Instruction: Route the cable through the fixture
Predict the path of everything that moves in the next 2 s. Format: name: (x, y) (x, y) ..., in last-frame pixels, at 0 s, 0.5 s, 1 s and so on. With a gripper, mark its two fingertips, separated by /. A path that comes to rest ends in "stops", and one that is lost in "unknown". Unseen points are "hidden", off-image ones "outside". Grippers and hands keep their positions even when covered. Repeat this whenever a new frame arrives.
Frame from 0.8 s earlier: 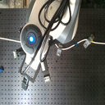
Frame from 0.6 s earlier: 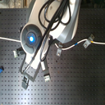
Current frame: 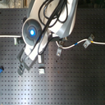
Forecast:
white cable with colored bands: (55, 40) (55, 39) (54, 38) (54, 37) (53, 36)
robot gripper: (41, 39)/(42, 37) (39, 36)/(41, 34) (34, 34)/(36, 32) (29, 32)/(32, 31) (27, 29)/(29, 28)

